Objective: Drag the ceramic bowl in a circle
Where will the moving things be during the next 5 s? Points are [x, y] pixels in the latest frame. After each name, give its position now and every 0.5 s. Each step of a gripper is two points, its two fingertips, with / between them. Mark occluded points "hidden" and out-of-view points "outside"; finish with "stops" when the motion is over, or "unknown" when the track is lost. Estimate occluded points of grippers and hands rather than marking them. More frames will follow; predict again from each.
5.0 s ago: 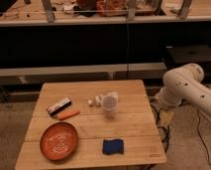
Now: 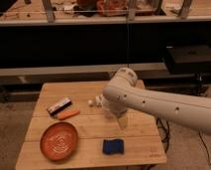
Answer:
robot's right gripper: [123, 125]/[110, 103] [119, 125]/[104, 103] [112, 125]/[96, 105] [106, 125]/[89, 106] [103, 124]/[85, 107] [98, 125]/[78, 109] [94, 127]/[74, 113] [92, 128]/[70, 116] [88, 129]/[66, 119] [87, 129]/[64, 121] [87, 129]/[63, 124]

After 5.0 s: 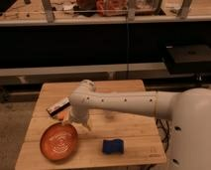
robot's right gripper: [87, 129]/[63, 124] [86, 129]/[62, 126] stops

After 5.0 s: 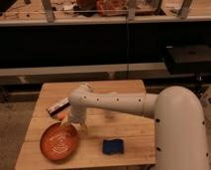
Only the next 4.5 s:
robot's right gripper: [84, 129]/[61, 127] [84, 130]/[61, 127] [83, 130]/[61, 127] [83, 131]/[60, 128] [83, 131]/[60, 128] [82, 132]/[60, 128] stops

